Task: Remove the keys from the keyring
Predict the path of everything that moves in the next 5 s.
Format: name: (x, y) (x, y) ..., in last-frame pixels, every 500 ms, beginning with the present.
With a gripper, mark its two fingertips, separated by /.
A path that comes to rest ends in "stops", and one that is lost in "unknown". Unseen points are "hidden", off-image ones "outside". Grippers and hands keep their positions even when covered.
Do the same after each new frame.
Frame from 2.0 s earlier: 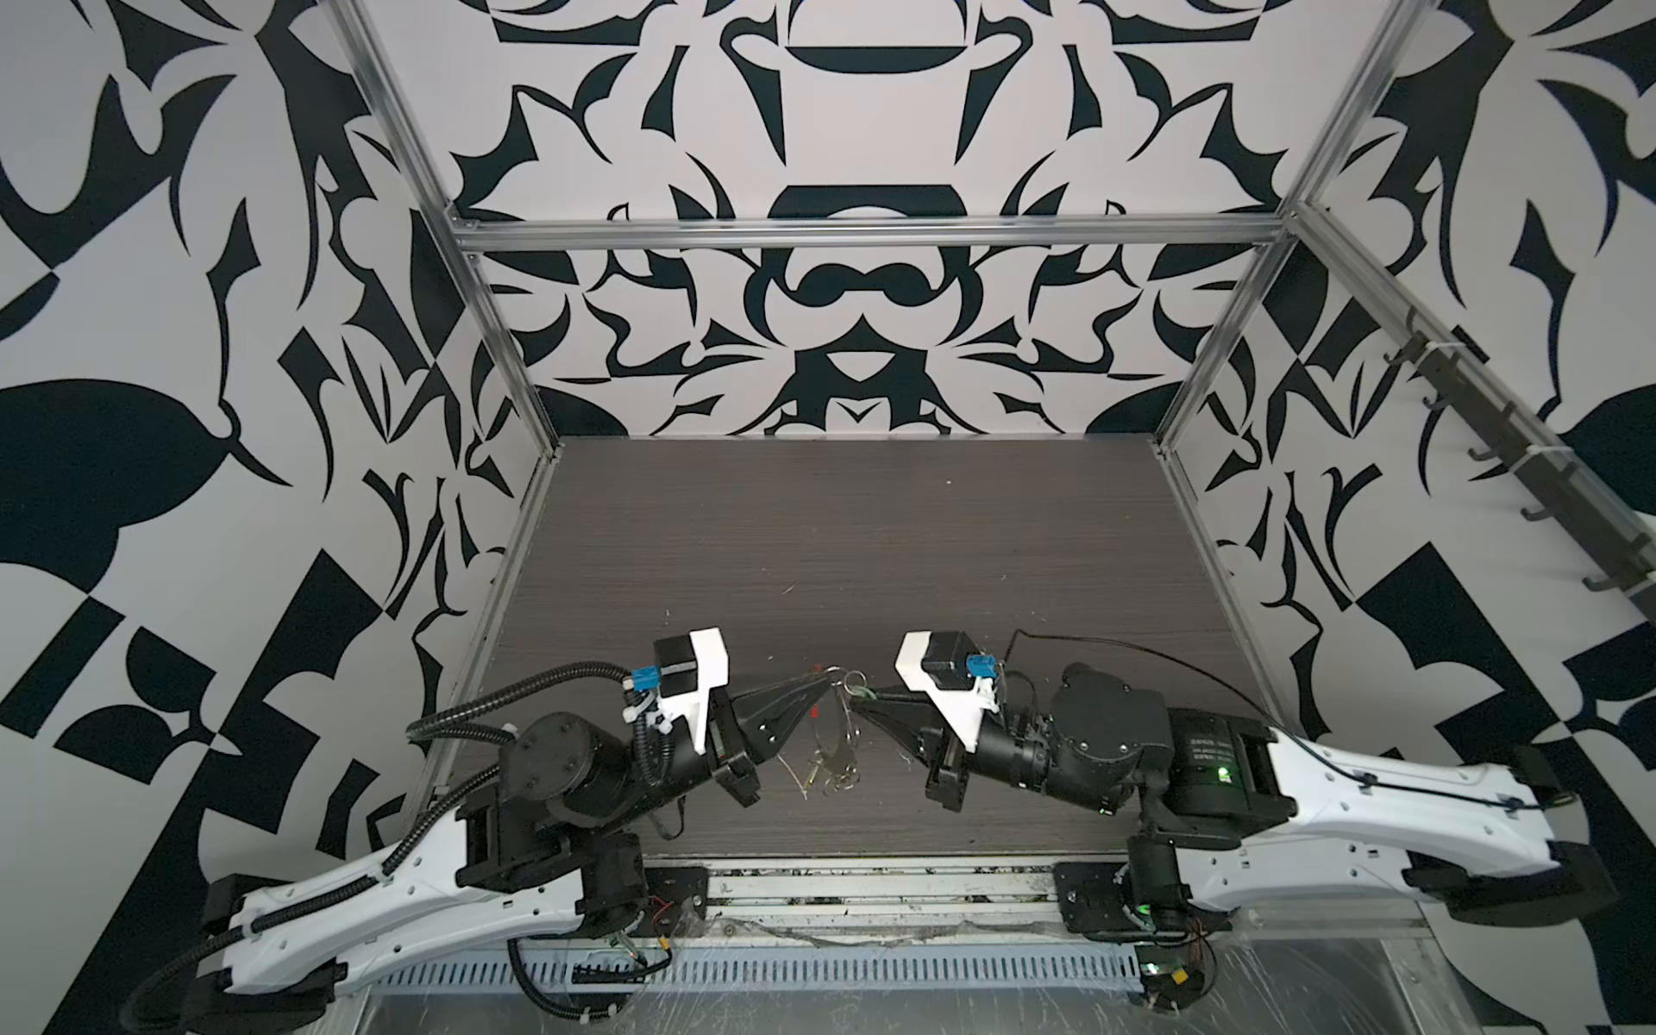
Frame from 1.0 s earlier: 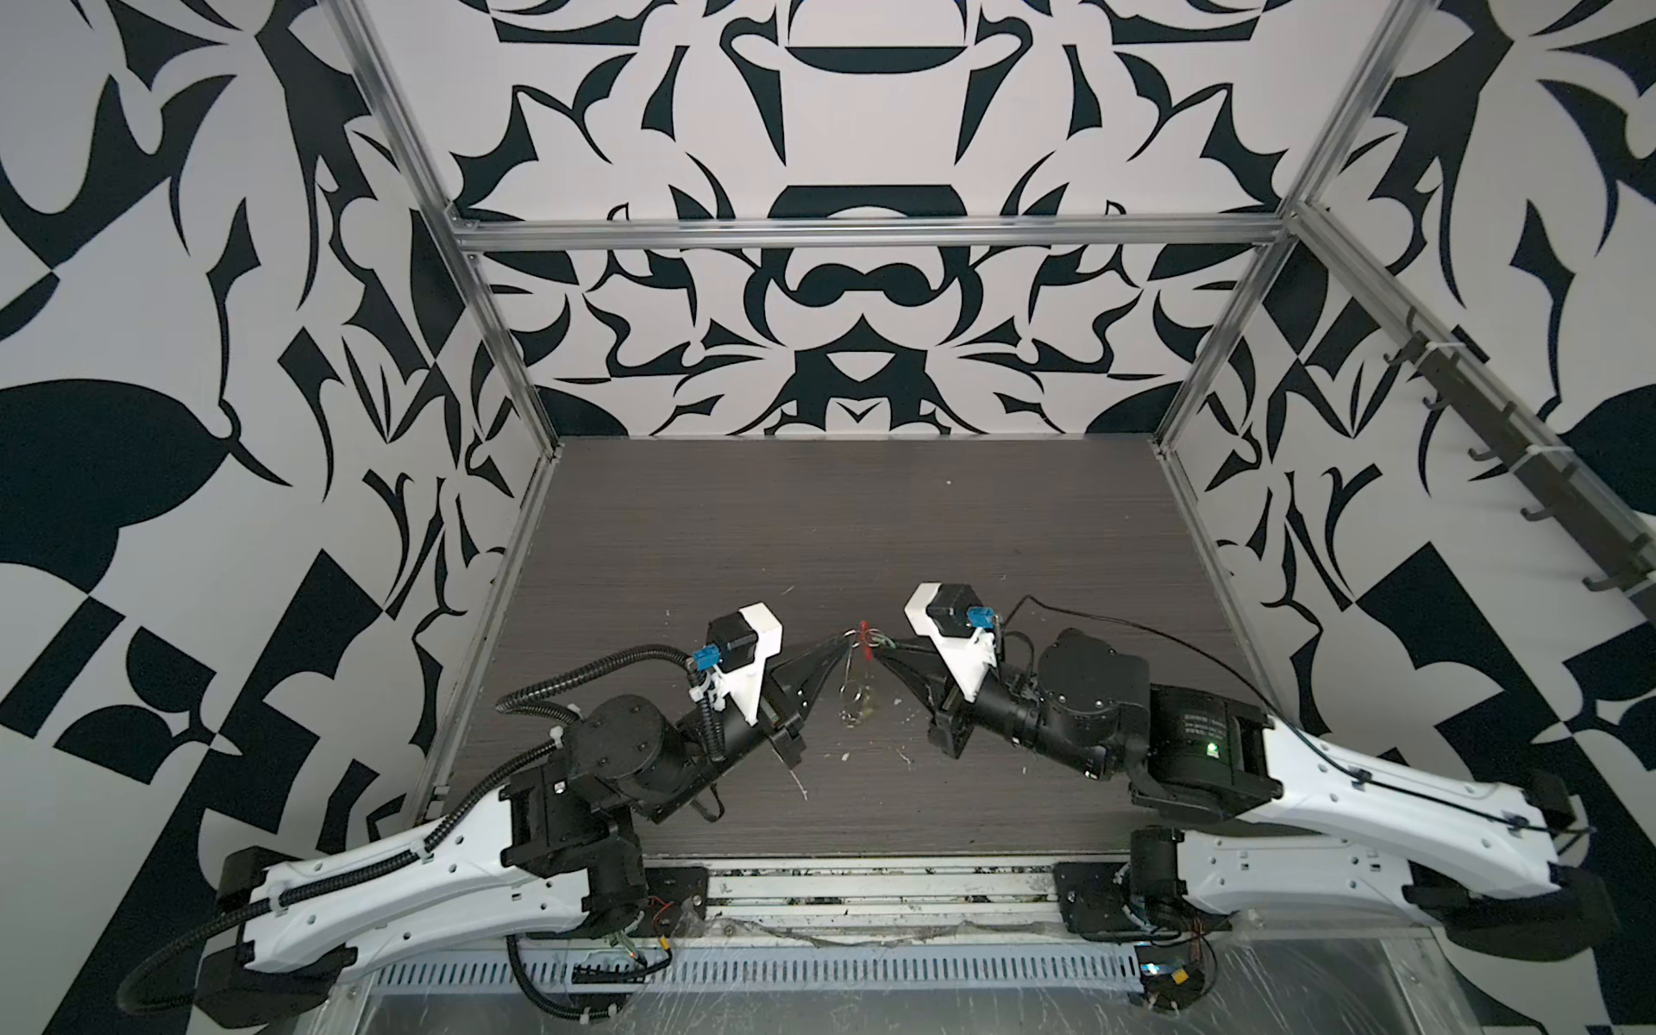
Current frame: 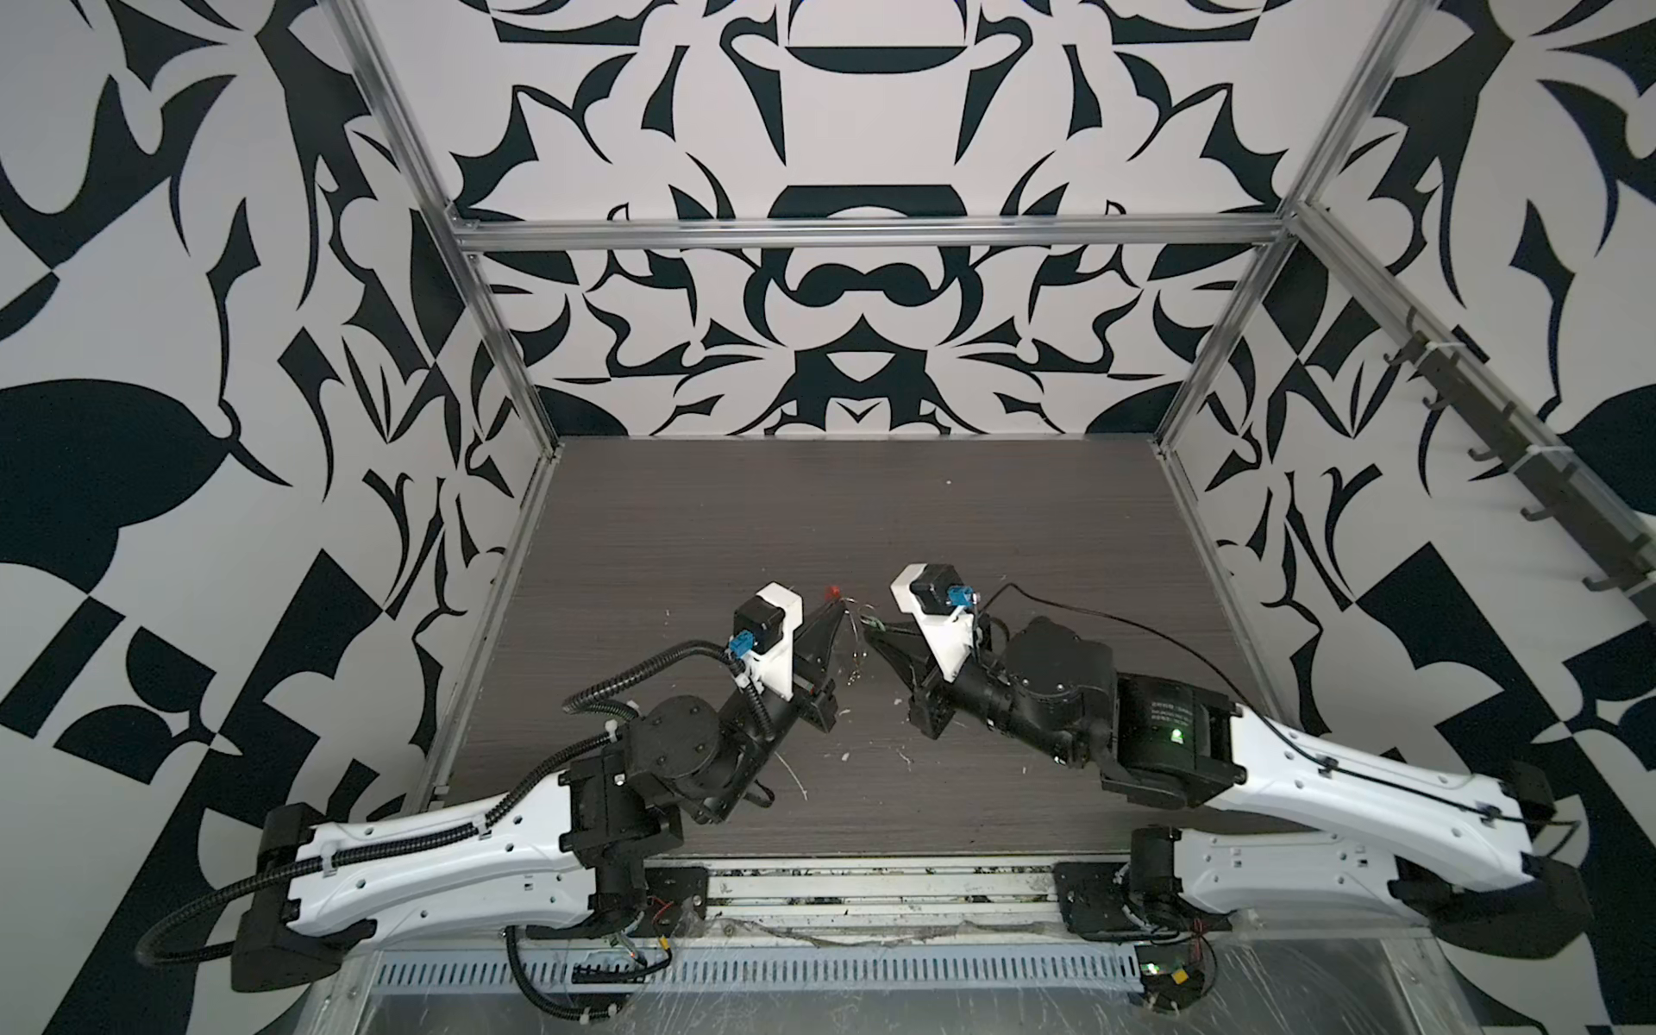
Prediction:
metal keyring with colored keys: (851, 644) (849, 644) (846, 649) (843, 647) (841, 647) (841, 649) (846, 661) (856, 684) (865, 707) (869, 719) (873, 728)
robot's left gripper: (833, 598)/(833, 598) (830, 591)/(831, 591) (827, 589)/(827, 589) (824, 591)/(824, 591) (819, 590)/(819, 590) (818, 593)/(818, 593) (790, 563)/(790, 563) (793, 590)/(805, 596) (820, 631)/(844, 653) (844, 674)/(864, 713) (865, 688)/(882, 726)
robot's right gripper: (868, 634)/(869, 633) (863, 633)/(865, 632) (852, 638)/(853, 637) (845, 640)/(847, 639) (838, 636)/(839, 635) (836, 631)/(837, 630) (857, 680)/(858, 679) (871, 674)/(872, 673) (883, 676)/(884, 675) (894, 694)/(895, 693) (895, 706)/(895, 704)

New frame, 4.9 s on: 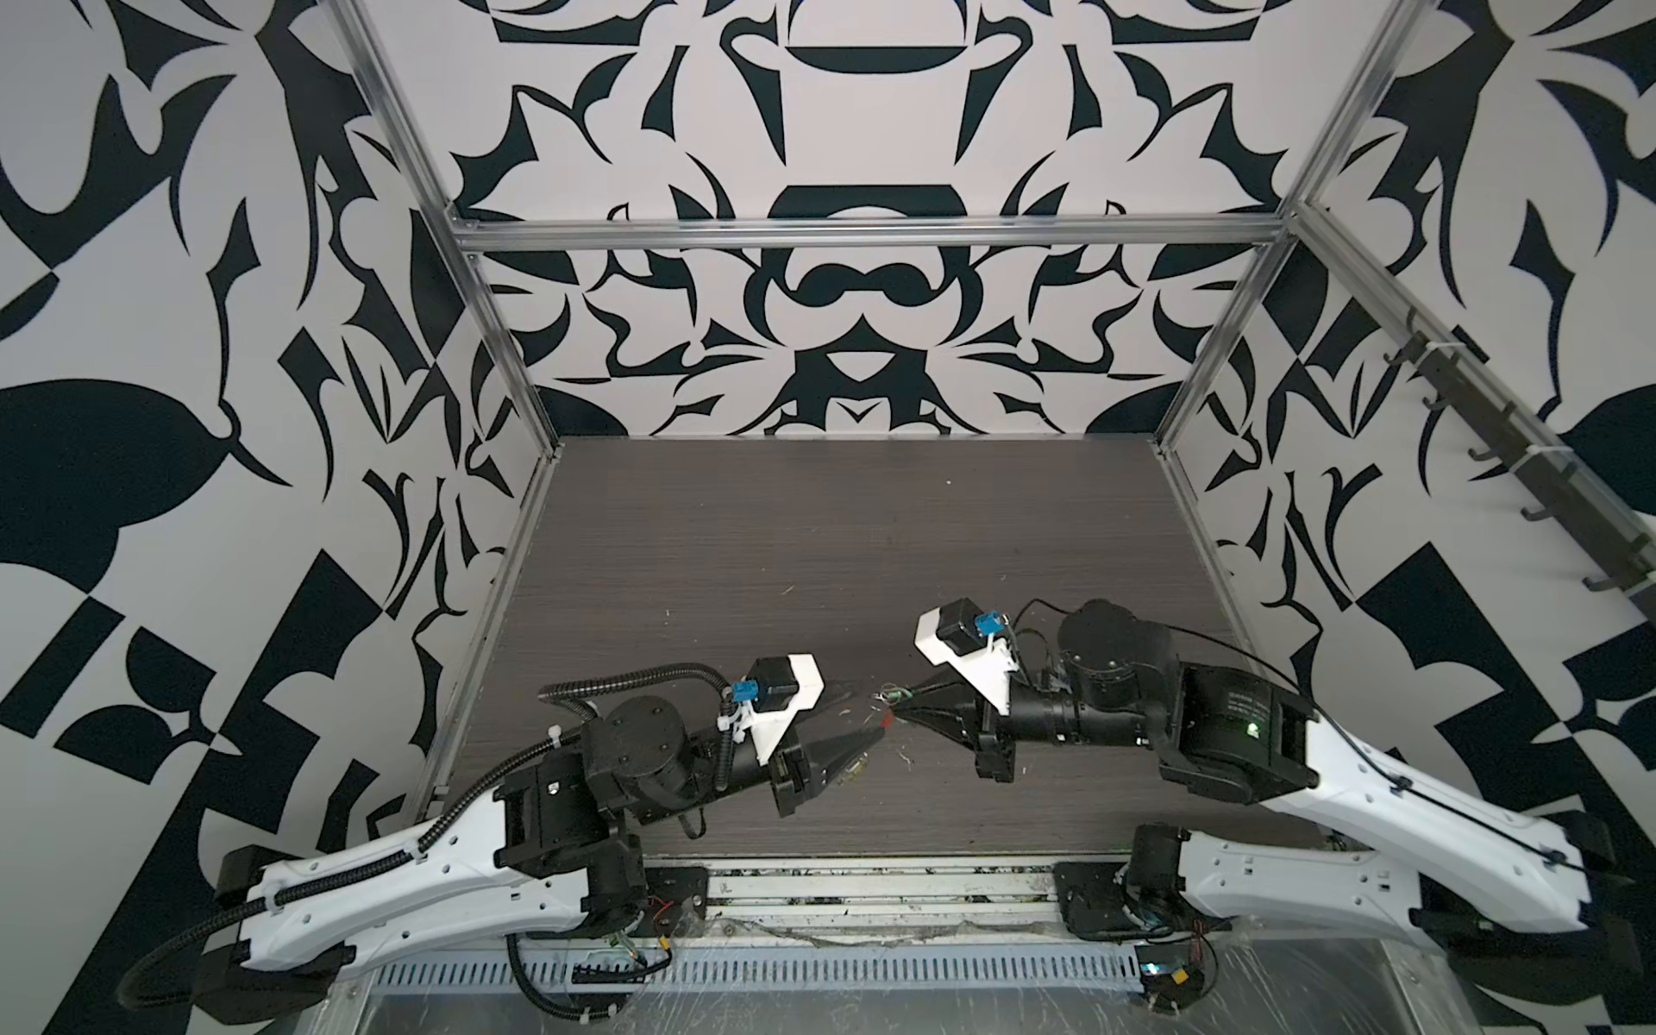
metal keyring with colored keys: (872, 727) (876, 729) (875, 724) (884, 724) (877, 724) (882, 716) (890, 700) (895, 681) (889, 677) (883, 680) (875, 688)
robot's left gripper: (862, 686)/(880, 727) (871, 698)/(880, 719) (877, 704)/(878, 706) (876, 701)/(876, 701) (872, 699)/(872, 699) (872, 672)/(872, 672) (872, 640)/(873, 640) (871, 624)/(871, 624) (869, 613)/(869, 613) (867, 620)/(867, 620) (860, 629)/(860, 629)
robot's right gripper: (894, 705)/(894, 703) (895, 706)/(895, 705) (895, 706)/(895, 705) (904, 702)/(905, 700) (905, 702)/(905, 700) (907, 686)/(908, 685) (907, 669)/(907, 667) (904, 662)/(905, 661) (900, 660)/(901, 659) (892, 670)/(893, 669) (872, 676)/(873, 675)

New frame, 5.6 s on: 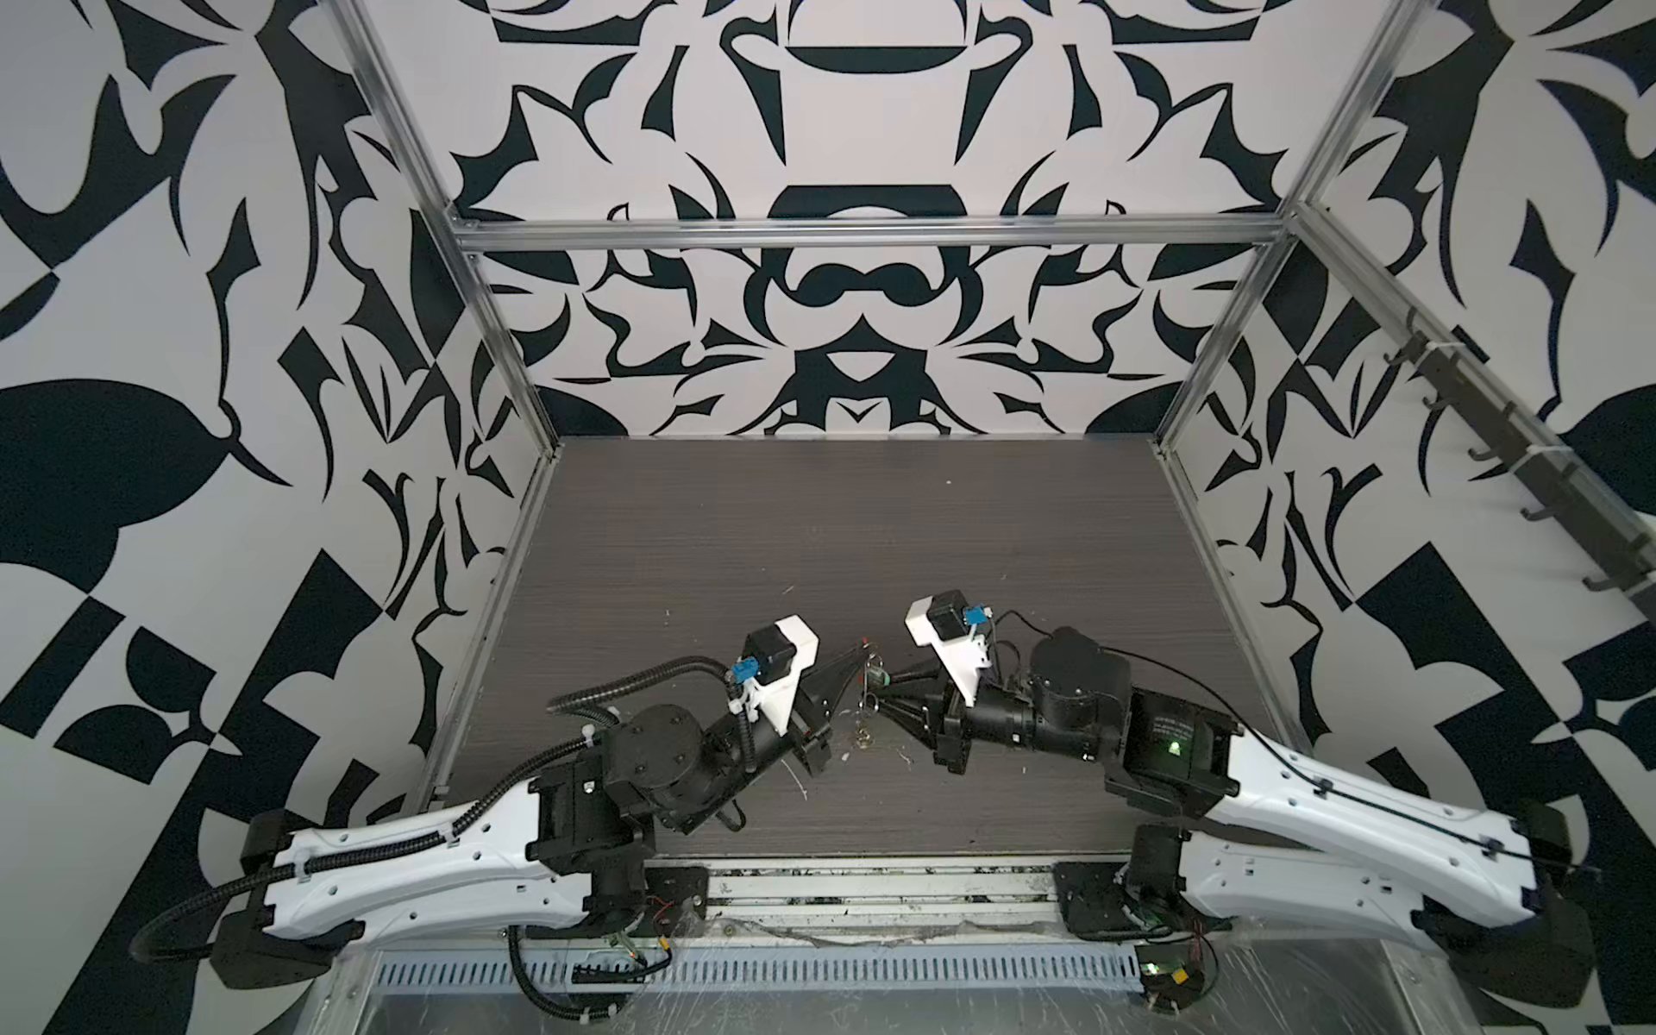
metal keyring with colored keys: (867, 696) (876, 715) (879, 725) (875, 717) (868, 718) (874, 728) (884, 747) (894, 765) (897, 777) (888, 768) (877, 750)
robot's left gripper: (861, 646)/(861, 646) (860, 657)/(860, 657) (866, 673)/(866, 673) (866, 676)/(866, 676) (865, 674)/(865, 674) (857, 672)/(867, 689) (840, 685)/(854, 716) (871, 717)/(881, 745) (881, 733)/(886, 748) (888, 742)/(888, 742) (880, 711)/(880, 711)
robot's right gripper: (864, 696)/(868, 688) (904, 731)/(915, 698) (889, 690)/(897, 657) (879, 678)/(882, 661) (877, 674)/(877, 674) (877, 682)/(877, 682) (901, 696)/(901, 696) (894, 729)/(894, 729) (889, 732)/(889, 732) (893, 734)/(893, 734) (919, 725)/(924, 686)

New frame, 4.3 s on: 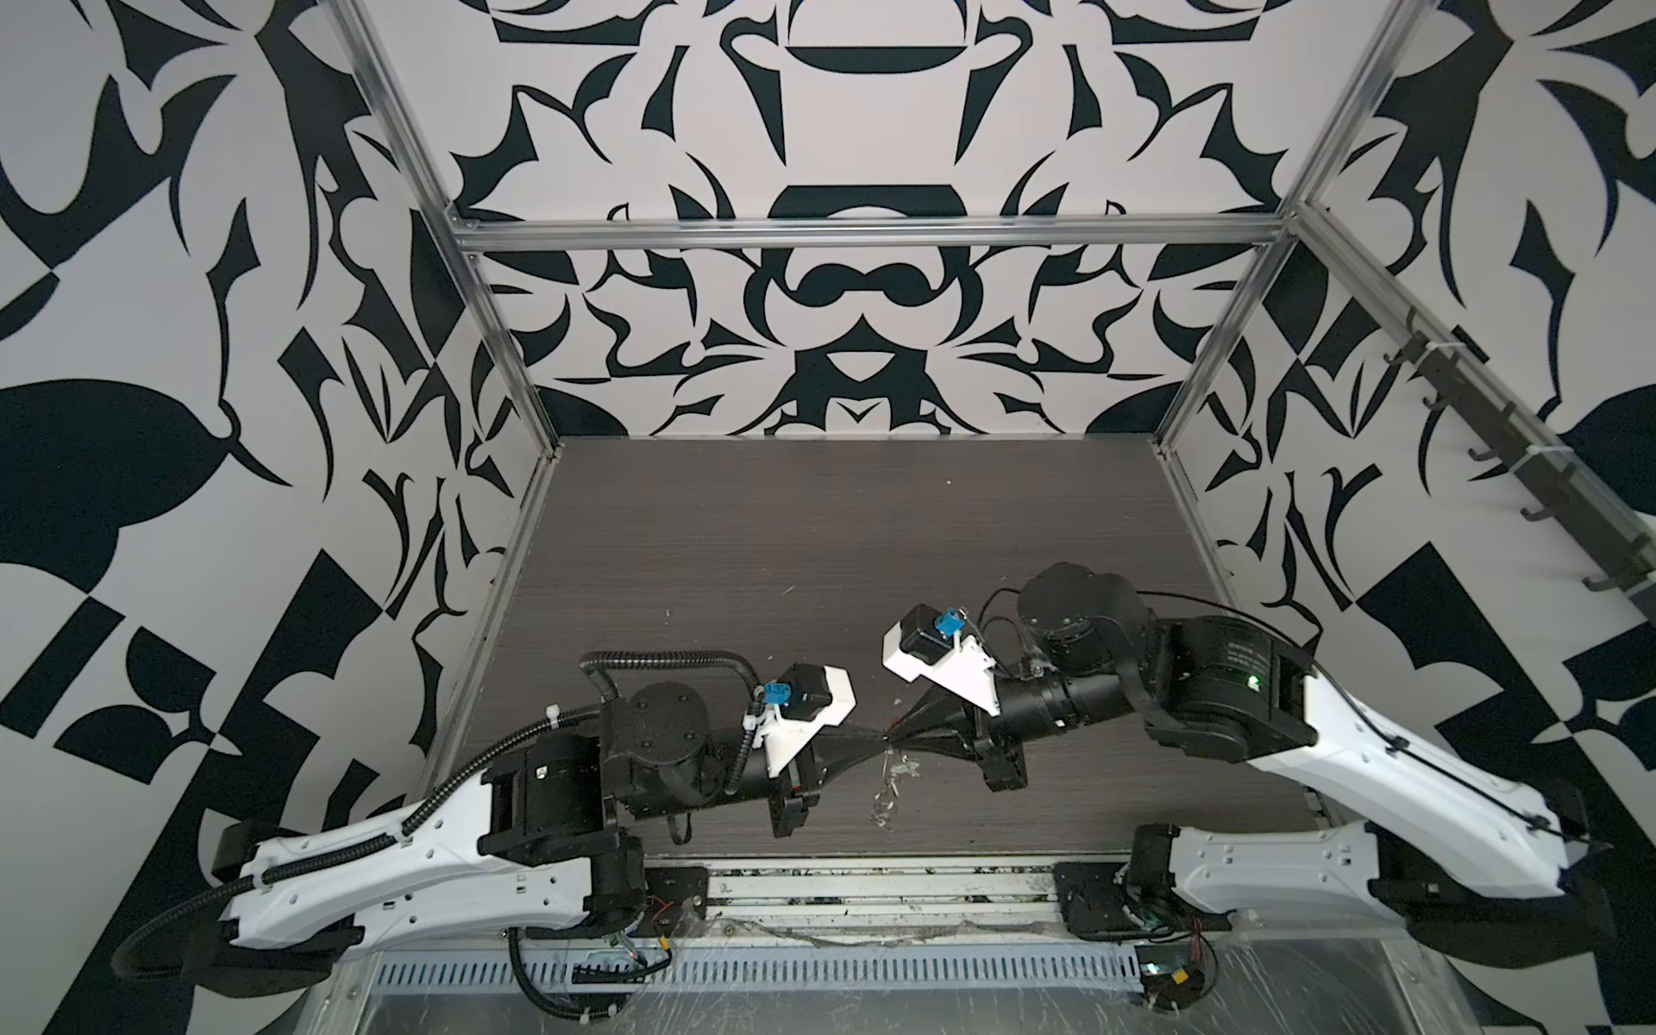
metal keyring with colored keys: (893, 779) (880, 753) (873, 744) (866, 734) (859, 722) (857, 717) (864, 732) (862, 740) (873, 752) (891, 771) (900, 775)
robot's left gripper: (886, 743)/(886, 744) (890, 721)/(890, 721) (872, 701)/(872, 701) (876, 697)/(876, 697) (863, 668)/(863, 668) (863, 675)/(863, 676) (854, 699)/(854, 699) (857, 706)/(857, 706) (858, 707)/(858, 707) (853, 689)/(866, 720) (879, 721)/(888, 747)
robot's right gripper: (891, 735)/(891, 735) (903, 717)/(907, 690) (906, 739)/(912, 694) (894, 720)/(896, 702) (878, 706)/(878, 704) (865, 720)/(869, 705) (908, 717)/(915, 682) (863, 713)/(866, 689) (869, 701)/(869, 701) (909, 697)/(909, 697) (899, 739)/(899, 739)

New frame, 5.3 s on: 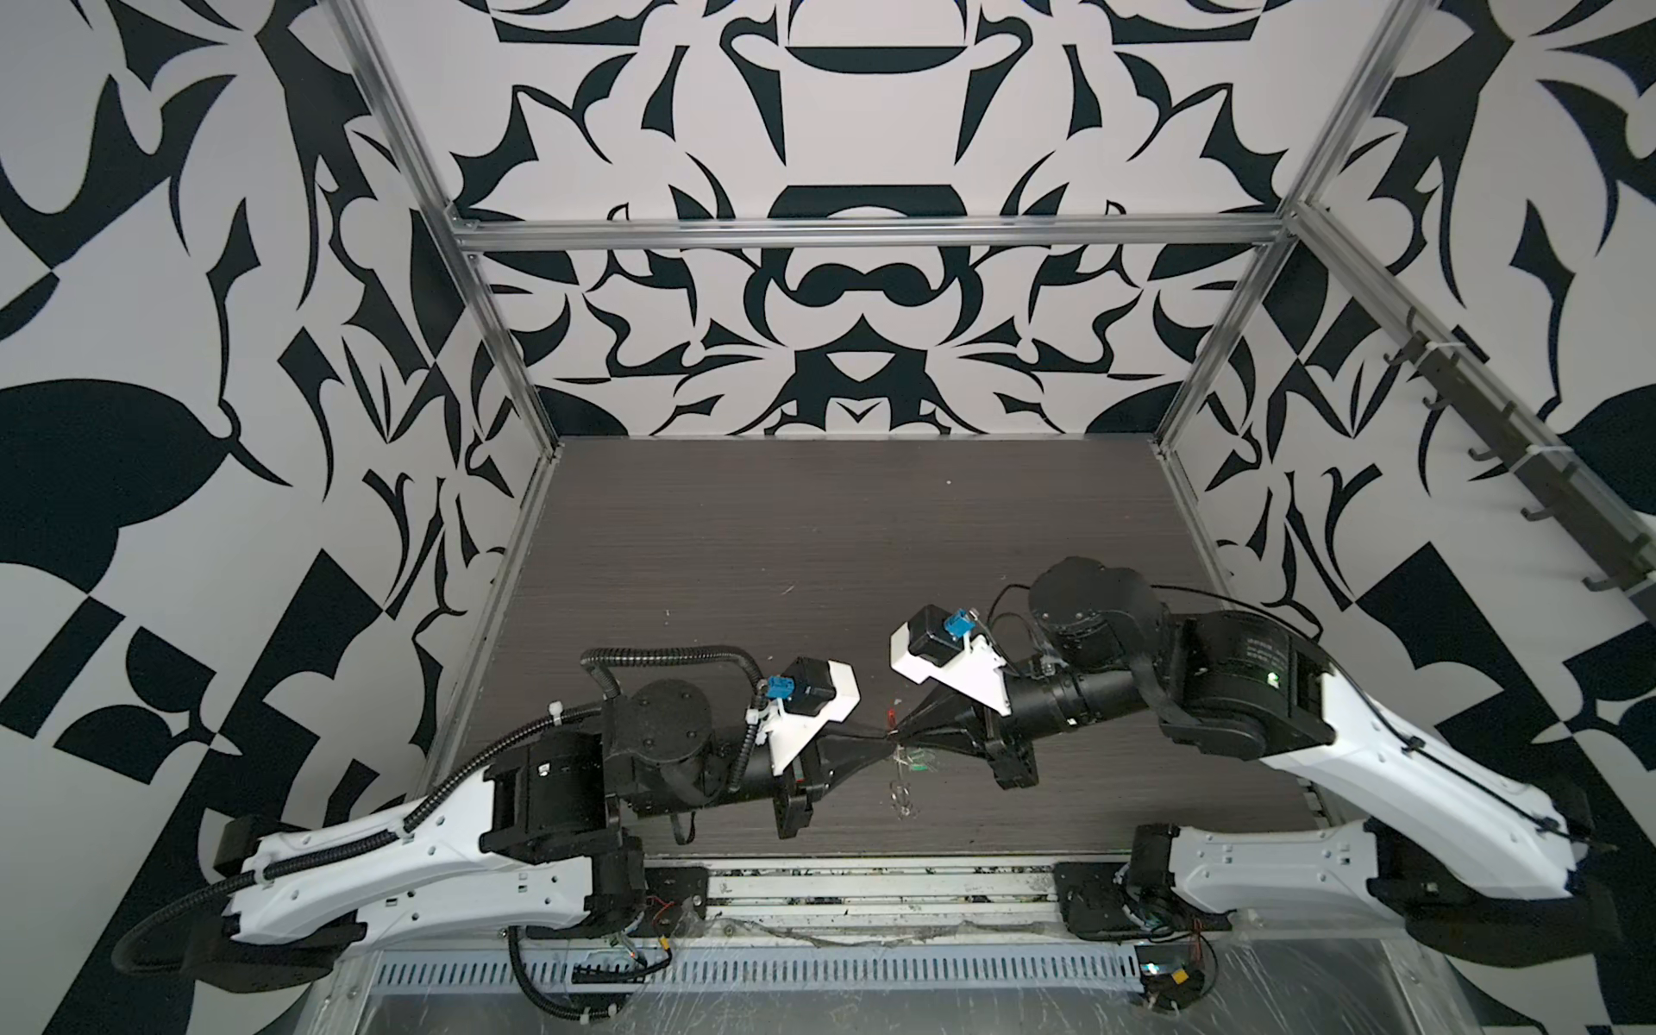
metal keyring with colored keys: (903, 771) (890, 771) (876, 753) (862, 734) (847, 717) (836, 722) (830, 724) (840, 735) (855, 742) (862, 746) (871, 752)
robot's left gripper: (889, 736)/(891, 743) (890, 719)/(890, 719) (859, 694)/(859, 695) (860, 687)/(860, 687) (857, 677)/(857, 677) (856, 681)/(856, 681) (845, 685)/(845, 686) (845, 703)/(845, 703) (856, 717)/(856, 717) stops
robot's right gripper: (898, 737)/(898, 737) (895, 732)/(898, 703) (903, 731)/(910, 688) (883, 707)/(884, 698) (867, 708)/(867, 706) (847, 711)/(847, 709) (830, 722)/(830, 721) (865, 748)/(866, 721) (909, 712)/(912, 677) (872, 708)/(873, 687) (865, 700)/(865, 700)

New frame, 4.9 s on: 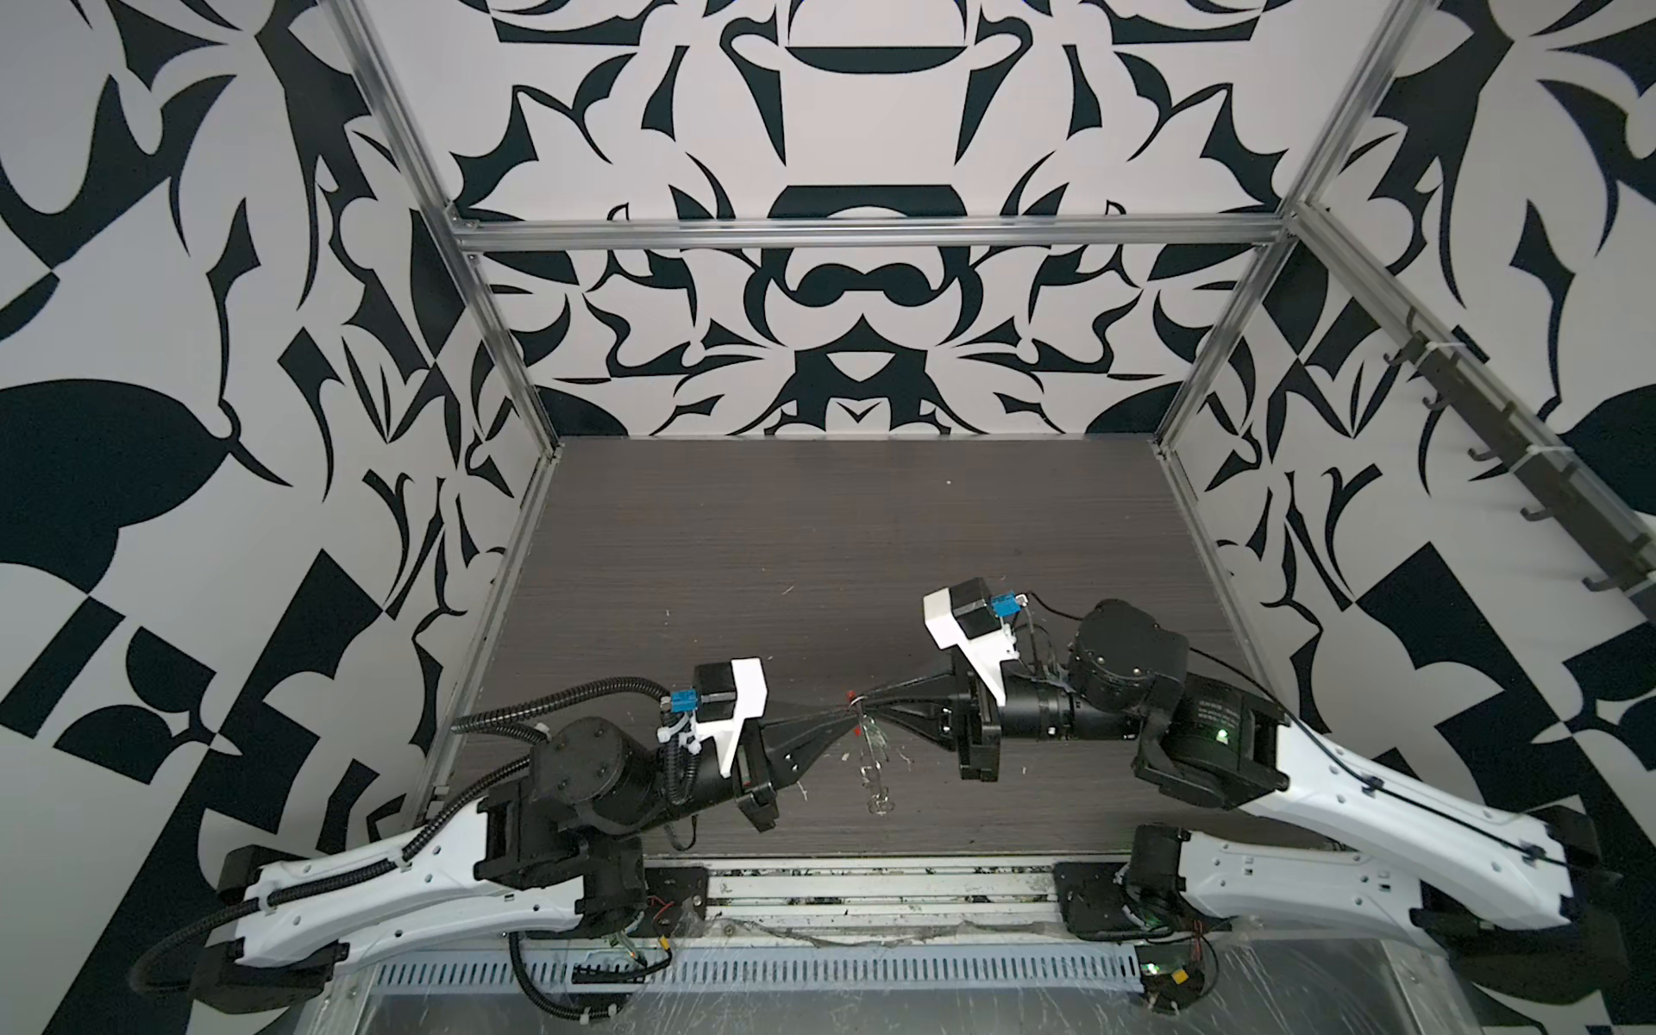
metal keyring with colored keys: (872, 756) (865, 735) (870, 746) (876, 768) (879, 762) (864, 729) (855, 718) (846, 709) (843, 710) (848, 725) (877, 730)
robot's left gripper: (856, 715)/(856, 715) (811, 681)/(823, 710) (863, 702)/(875, 730) (865, 722)/(869, 731) (871, 724)/(871, 724) (857, 700)/(857, 700) (858, 676)/(858, 676) (854, 667)/(854, 667) (849, 670)/(849, 670) (852, 687)/(852, 687) (856, 691)/(856, 692)
robot's right gripper: (864, 701)/(864, 701) (884, 703)/(884, 703) (882, 710)/(882, 710) (878, 723)/(878, 723) (880, 724)/(880, 723) (900, 741)/(903, 698) (879, 718)/(881, 700) (858, 708)/(858, 707) (856, 729)/(862, 704) (903, 695)/(909, 658) (864, 688)/(867, 674)

